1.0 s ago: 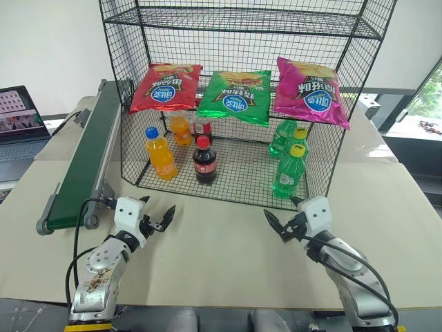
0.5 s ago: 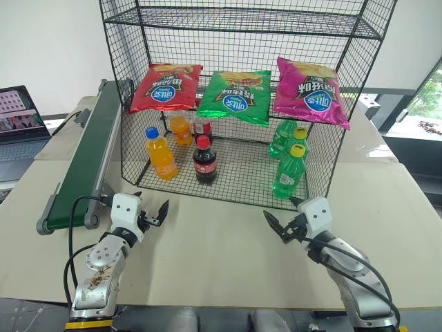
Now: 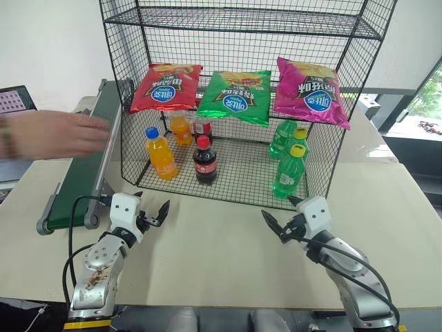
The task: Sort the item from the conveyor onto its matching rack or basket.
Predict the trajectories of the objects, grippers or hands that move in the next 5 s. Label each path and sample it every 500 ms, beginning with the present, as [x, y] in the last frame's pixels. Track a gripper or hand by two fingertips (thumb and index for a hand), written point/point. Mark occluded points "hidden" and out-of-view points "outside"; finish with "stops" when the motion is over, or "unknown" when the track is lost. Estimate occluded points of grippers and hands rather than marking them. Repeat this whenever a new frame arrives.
orange soda bottle with blue cap: [161, 155] [161, 155] [129, 109] [104, 75] [95, 84] [88, 97] [78, 115] [67, 138] [52, 164] [52, 176] [101, 158]
left gripper: [143, 192]/[170, 200] [144, 191]/[171, 199] [144, 191]/[171, 200] [144, 191]/[171, 200] [92, 178]/[127, 184] [31, 180]/[71, 172] [28, 179]/[67, 170] [27, 173]/[66, 166] [24, 169]/[63, 163] [35, 166]/[71, 158] [89, 149]/[123, 144]
right gripper: [261, 210]/[287, 196] [261, 210]/[287, 196] [260, 211]/[286, 198] [260, 212]/[286, 199] [243, 205]/[261, 181] [201, 195]/[205, 157] [196, 193]/[199, 153] [195, 192]/[196, 150] [194, 194]/[197, 152] [195, 196]/[200, 155] [204, 198]/[216, 166]
human hand: [95, 119]/[110, 124] [157, 131]/[175, 137] [129, 96]/[139, 95] [109, 73]/[112, 66] outside outside outside outside outside outside outside

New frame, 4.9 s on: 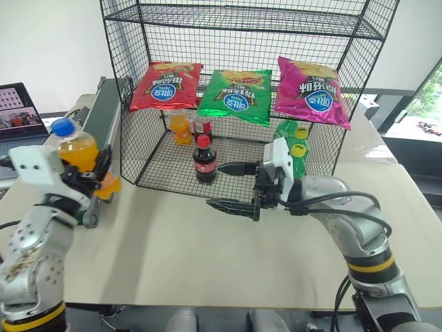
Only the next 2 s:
orange soda bottle with blue cap: [86, 161] [148, 150] [158, 149] [158, 154] [155, 155]
left gripper: [75, 152]/[109, 146] [136, 140]/[164, 138] [145, 141]/[171, 139] [143, 146]/[173, 145] [141, 163]/[169, 162]
right gripper: [206, 201]/[216, 168] [199, 188]/[218, 161] [202, 183]/[224, 158] [203, 182]/[225, 157] [205, 187]/[226, 163]

